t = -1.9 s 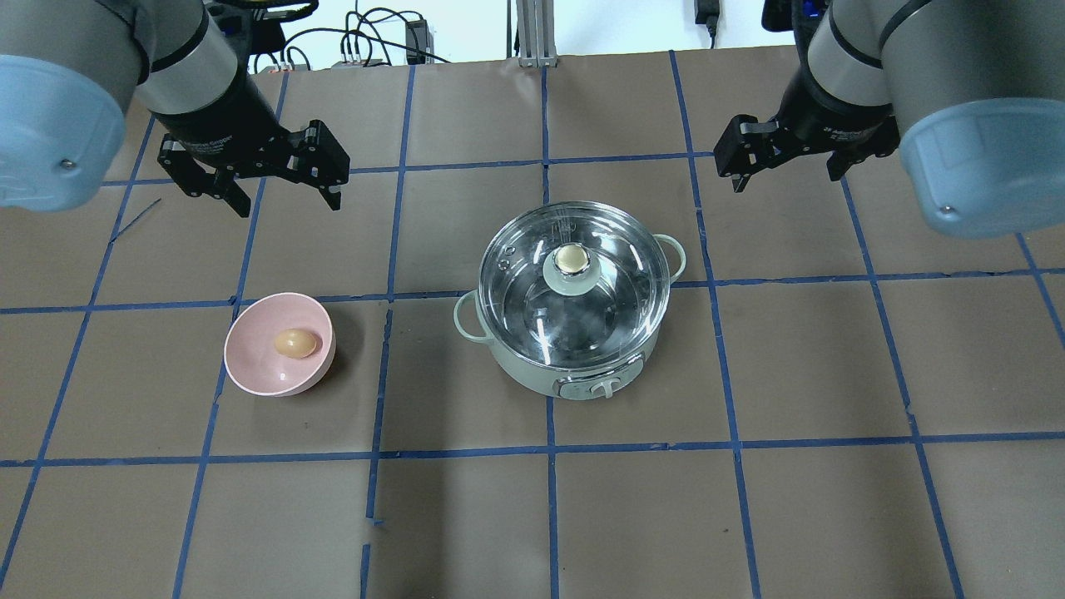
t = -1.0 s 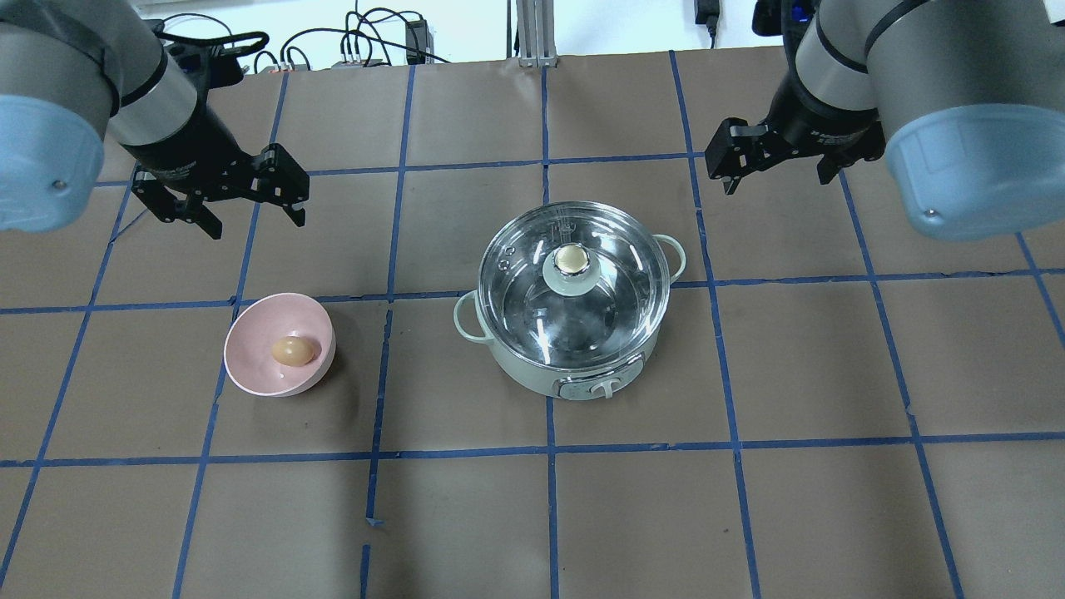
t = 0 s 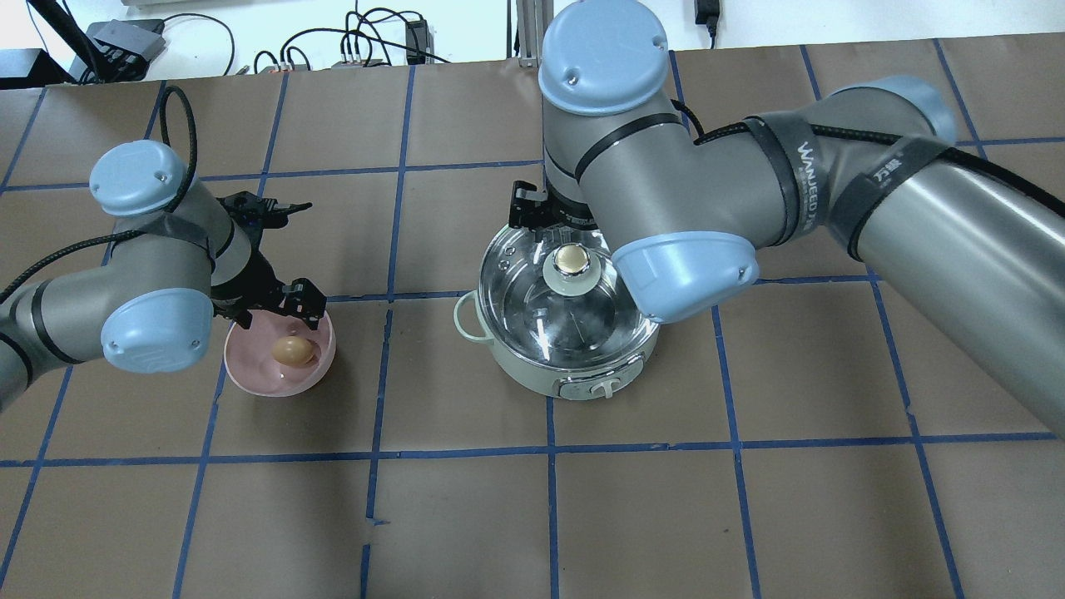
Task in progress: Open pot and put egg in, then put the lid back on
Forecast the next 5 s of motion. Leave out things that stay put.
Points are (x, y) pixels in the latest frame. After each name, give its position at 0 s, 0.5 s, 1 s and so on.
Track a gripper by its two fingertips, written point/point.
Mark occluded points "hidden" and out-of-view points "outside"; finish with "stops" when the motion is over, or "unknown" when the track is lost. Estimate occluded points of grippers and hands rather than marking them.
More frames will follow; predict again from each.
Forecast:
brown egg: (295, 351) (295, 351) (295, 351) (295, 351) (295, 351) (292, 350) (290, 342) (280, 302) (358, 248) (426, 261) (493, 277)
glass pot lid with knob: (572, 285) (572, 285) (572, 285) (572, 285) (575, 282) (683, 246) (782, 223) (811, 209) (838, 197) stops
robot's left gripper: (251, 319)/(312, 319) (255, 340)/(313, 337) (264, 348)/(321, 345) (265, 350)/(321, 347) (267, 350)/(321, 347) (276, 351)/(314, 349) (274, 346)/(313, 344) (246, 293)/(291, 290) (330, 252)/(377, 247) (497, 246)/(541, 239) (534, 278)/(576, 272)
robot's right gripper: (542, 229)/(616, 237) (521, 253)/(591, 262) (521, 258)/(591, 259) (533, 257)/(593, 255) (560, 250)/(599, 248) (646, 211)/(687, 207) (759, 185)/(803, 178) (792, 167)/(838, 159) (809, 162)/(856, 153) stops

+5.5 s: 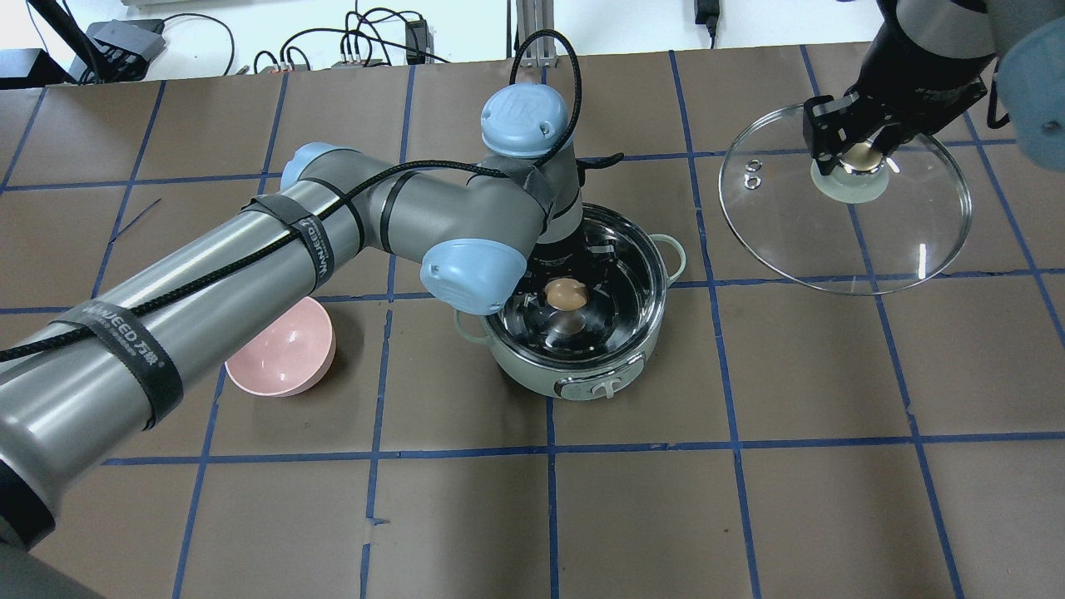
brown egg: (566, 295) (566, 302) (561, 305) (562, 306) (559, 305) (557, 310) (557, 311) (556, 312) (547, 316) (529, 322) (522, 324)
glass pot lid with knob: (845, 198) (842, 200) (840, 202) (812, 208) (734, 233) (553, 278) (558, 283) (563, 287) (568, 288) stops
robot's left gripper: (542, 297)/(583, 291) (541, 305)/(582, 299) (537, 290)/(588, 283) (462, 251)/(535, 238) (312, 224)/(396, 211) (272, 208)/(358, 198) stops
robot's right gripper: (814, 164)/(861, 155) (812, 166)/(859, 157) (811, 167)/(858, 158) (788, 170)/(835, 164) (661, 202)/(706, 202) (531, 244)/(570, 246) (536, 266)/(574, 266) (541, 265)/(579, 263) (548, 259)/(585, 256) stops

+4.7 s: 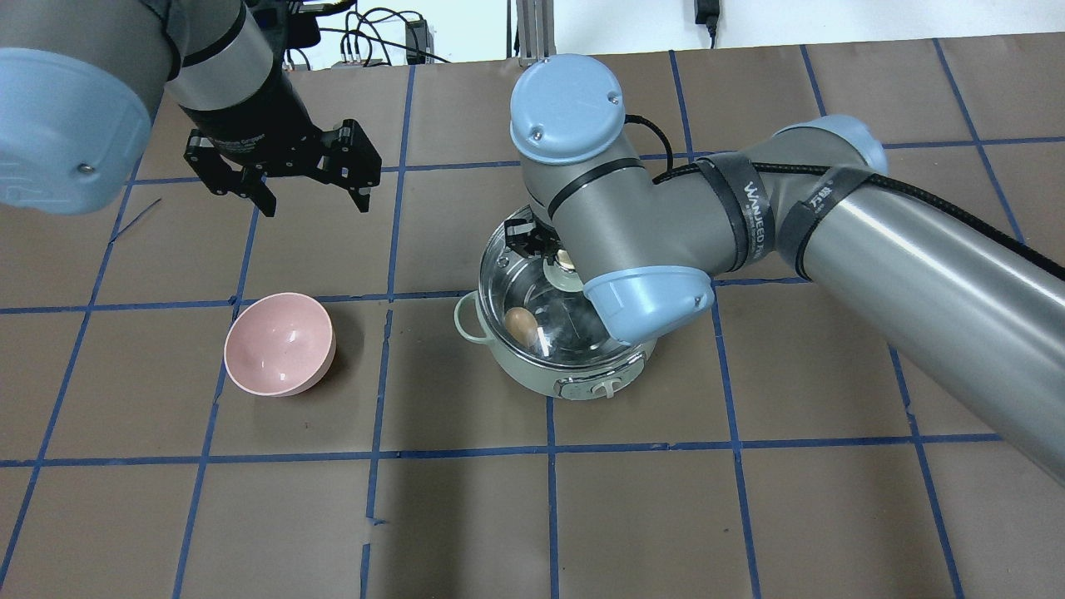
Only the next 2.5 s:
robot's right gripper: (550, 252)/(588, 249) (552, 257)/(589, 254) (546, 256)/(597, 252) (576, 210)/(650, 206) (702, 184)/(789, 178) (723, 195)/(813, 188)

